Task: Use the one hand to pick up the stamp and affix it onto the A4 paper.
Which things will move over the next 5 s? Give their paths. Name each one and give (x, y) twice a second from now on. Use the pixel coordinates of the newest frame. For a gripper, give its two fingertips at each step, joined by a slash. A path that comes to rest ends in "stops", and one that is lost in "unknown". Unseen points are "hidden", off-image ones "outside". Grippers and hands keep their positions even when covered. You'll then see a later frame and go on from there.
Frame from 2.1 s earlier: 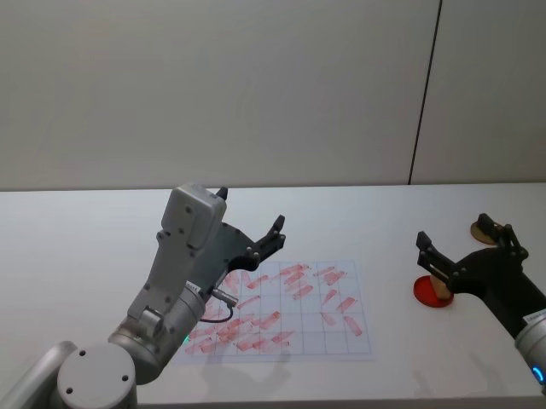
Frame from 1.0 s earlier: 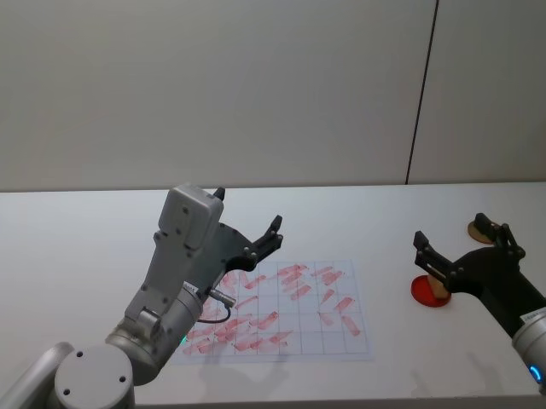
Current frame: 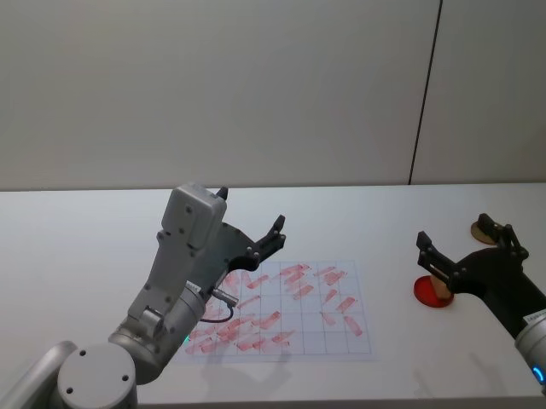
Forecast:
robot's right gripper: (413, 248)/(467, 230) (427, 246)/(483, 231) (439, 253)/(493, 242) (434, 260)/(486, 252) (429, 266)/(479, 262) (422, 269)/(469, 268) (418, 276)/(461, 275) (425, 283)/(447, 282) (432, 285)/(442, 284) (435, 289)/(446, 289) (435, 280)/(445, 279)

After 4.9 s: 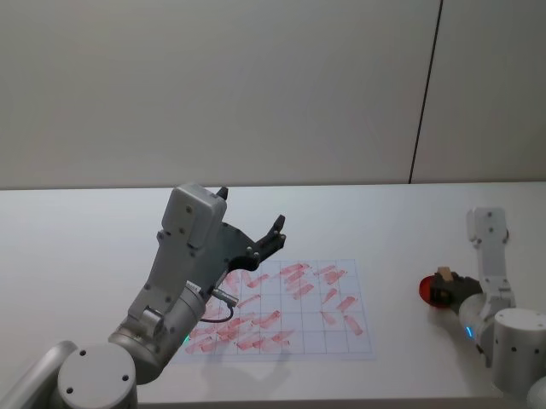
wooden stamp: (446, 283) (432, 257) (392, 263) (353, 286) (333, 305) (329, 313) (328, 317) (328, 321) (326, 323) (325, 316) (321, 280)
robot's right gripper: (436, 285)/(446, 284) (422, 258)/(433, 256) (381, 265)/(391, 263) (339, 293)/(349, 289) (323, 313)/(333, 309) (320, 322)/(329, 317) (320, 329)/(329, 324) (318, 330)/(327, 325) (317, 333)/(326, 328) (315, 330)/(324, 325) (308, 288)/(317, 283)

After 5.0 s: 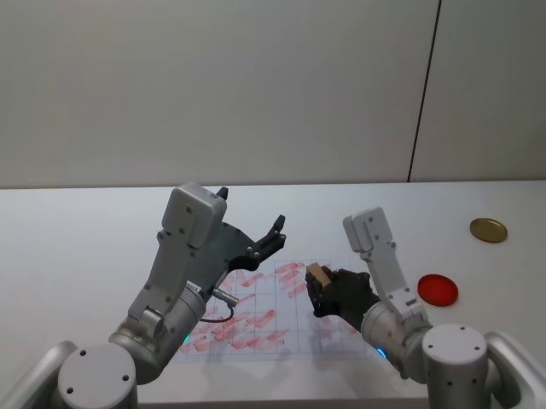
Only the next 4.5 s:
wooden stamp: (321, 280) (325, 277) (365, 275) (395, 271) (426, 267) (443, 268) (442, 274) (441, 281) stops
robot's right gripper: (308, 288)/(317, 283) (311, 284)/(321, 279) (354, 282)/(364, 277) (398, 266)/(409, 263) (423, 264)/(434, 261) (433, 273)/(444, 270) (428, 280)/(438, 277) (413, 284)/(444, 275) (409, 265)/(455, 252) (425, 238)/(475, 224)

